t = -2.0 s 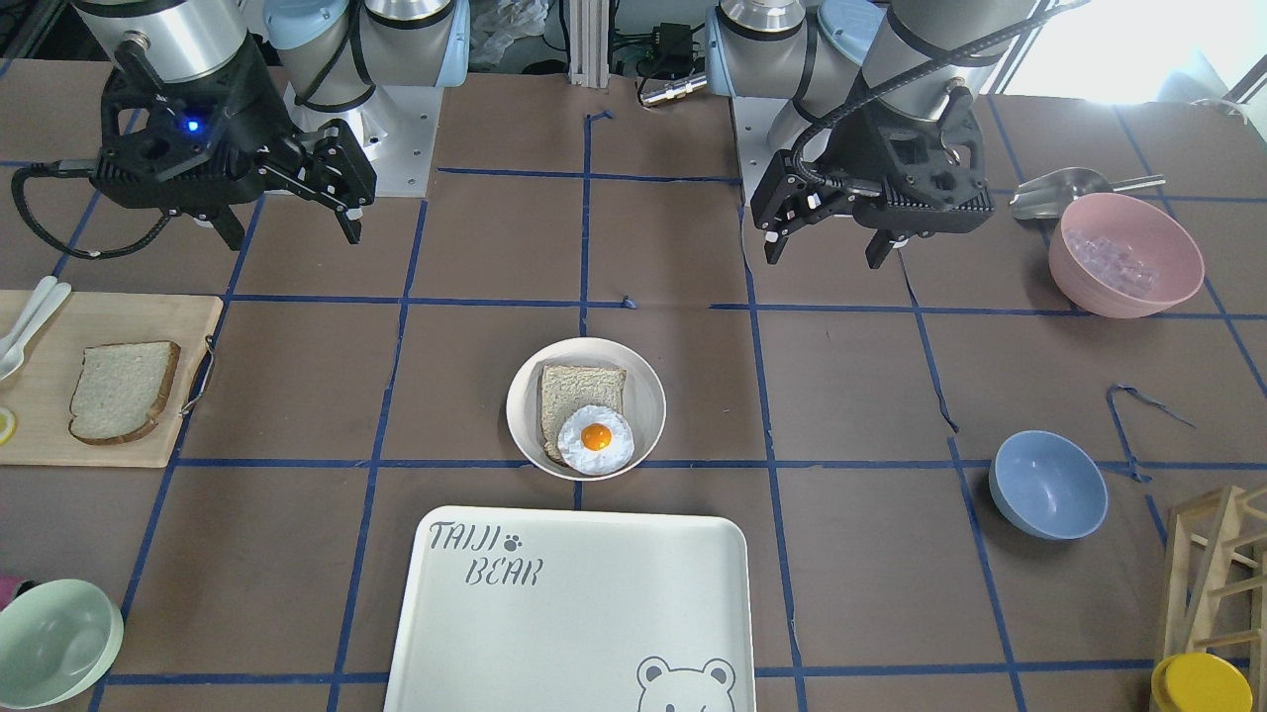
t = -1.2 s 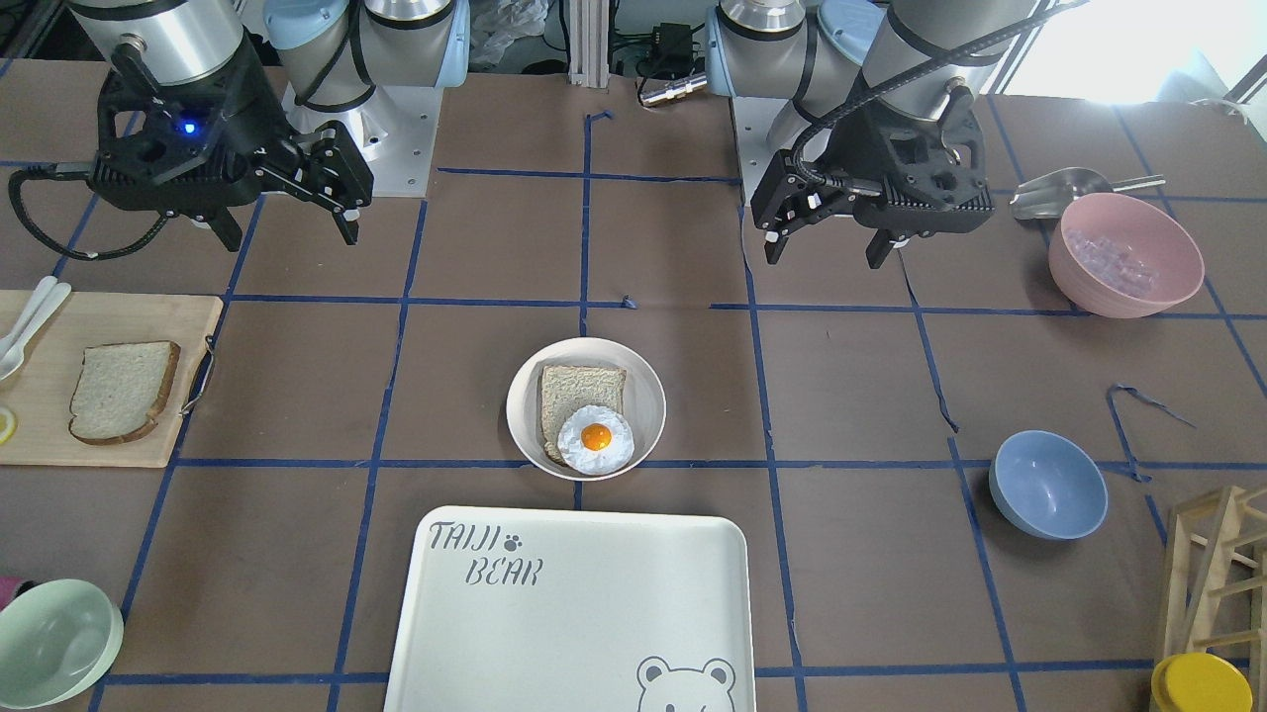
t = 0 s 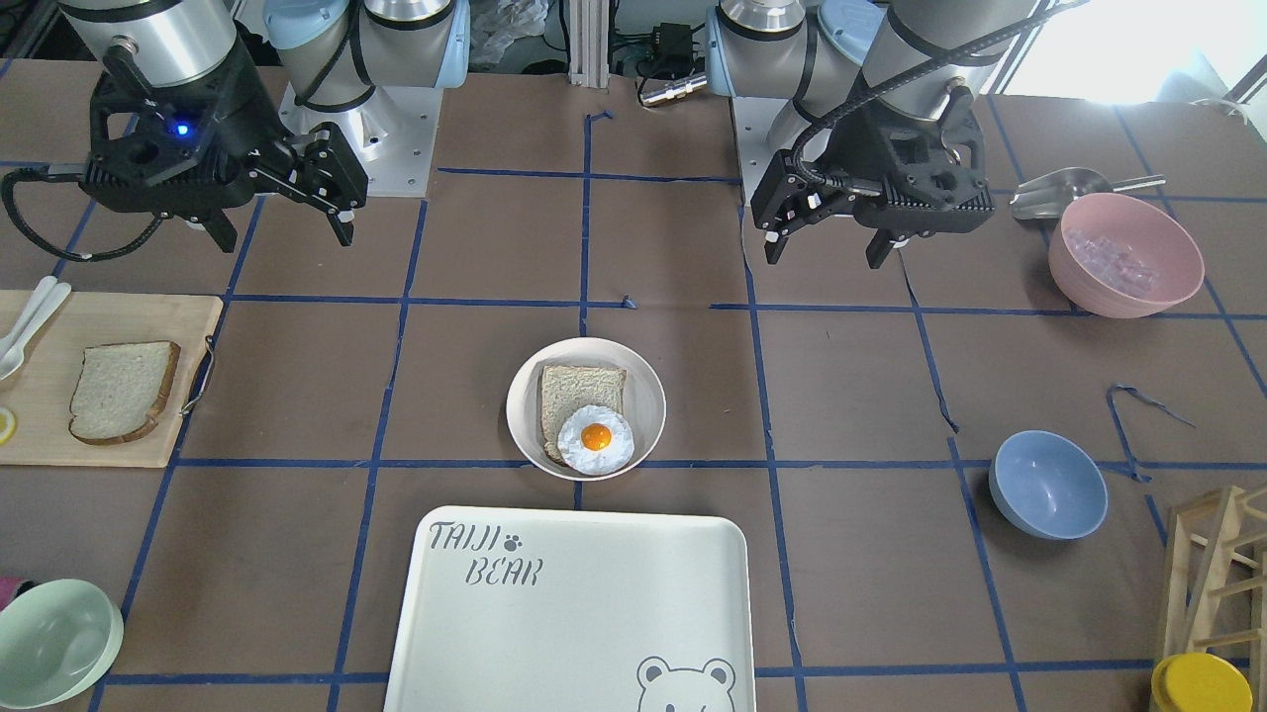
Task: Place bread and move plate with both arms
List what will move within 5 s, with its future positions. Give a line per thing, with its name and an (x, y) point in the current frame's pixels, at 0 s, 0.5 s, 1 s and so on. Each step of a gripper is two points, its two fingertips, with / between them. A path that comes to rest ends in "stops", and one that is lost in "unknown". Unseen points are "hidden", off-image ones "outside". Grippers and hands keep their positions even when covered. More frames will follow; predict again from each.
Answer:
bread slice: (123, 392) (123, 392) (123, 392) (123, 392) (123, 392) (123, 392) (122, 391) (118, 387) (115, 383) (117, 376) (124, 366)
robot's right gripper: (343, 238)/(238, 243) (343, 240)/(237, 245) (308, 256)/(203, 258) (133, 332)/(40, 335) (58, 396)/outside (87, 399)/(24, 407) (118, 391)/(64, 399) (113, 388)/(90, 391) (94, 379)/(84, 380) (84, 355)/(74, 356) (82, 345)/(72, 346)

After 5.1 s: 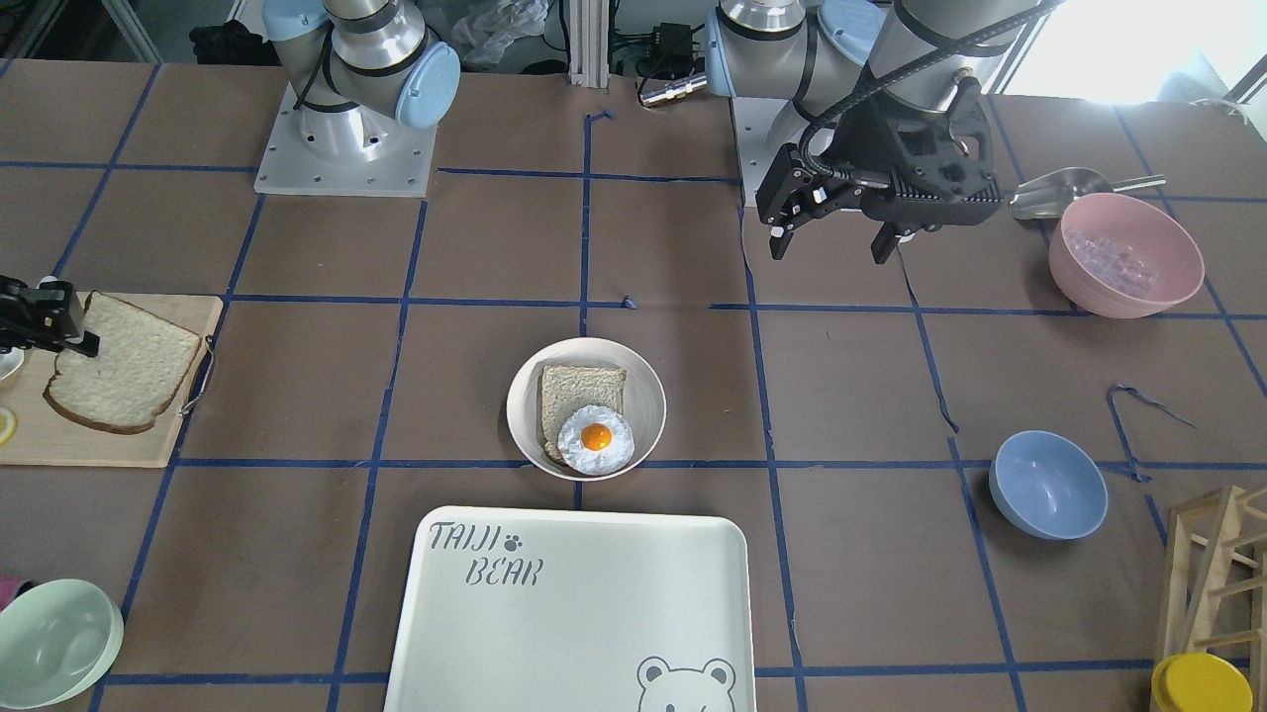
bread slice: (125, 364) (389, 381) (485, 388) (550, 393) (602, 399) stops
robot's left gripper: (870, 256)/(777, 253) (871, 256)/(778, 253) (872, 256)/(780, 253) (872, 256)/(780, 253) (871, 259)/(778, 256) (864, 267)/(773, 264) (799, 325)/(721, 319) (753, 370)/(687, 366) (727, 394)/(666, 392) (706, 401)/(657, 397) (690, 404)/(655, 400)
robot's right gripper: (98, 347)/(88, 349) (351, 367)/(341, 369) (547, 369)/(539, 373) (569, 378)/(561, 382) (573, 381)/(566, 385) (578, 397)/(541, 418) (518, 386)/(432, 418) (385, 260)/(274, 286) (386, 218)/(280, 241) (376, 216)/(272, 236) (361, 221)/(254, 230)

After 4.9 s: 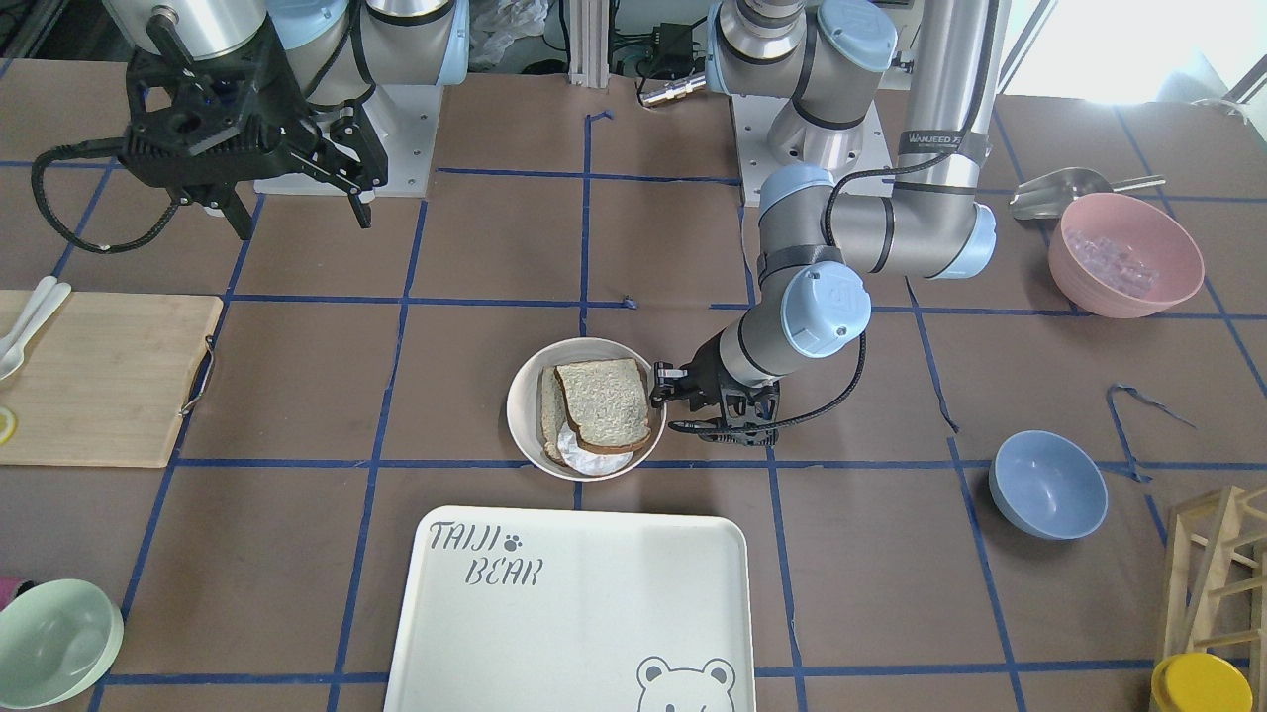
bread slice: (604, 403) (612, 417) (620, 435) (626, 478) (627, 566) (614, 581) (602, 589) stops
white round plate: (586, 407) (593, 421) (601, 439) (605, 483) (604, 571) (595, 585) stops
bread slice: (582, 411) (589, 426) (596, 444) (599, 488) (596, 576) (588, 590) stops
fried egg: (596, 439) (604, 455) (612, 474) (618, 522) (620, 615) (611, 628) stops
robot's left gripper: (692, 403)/(654, 400) (674, 405)/(671, 405) (678, 414)/(675, 414) (693, 479)/(691, 479) (691, 558)/(688, 558) (673, 573)/(669, 573) (699, 558)/(651, 558) (737, 437)/(661, 434) (803, 275)/(718, 271) (862, 245)/(770, 246) (873, 250)/(779, 254)

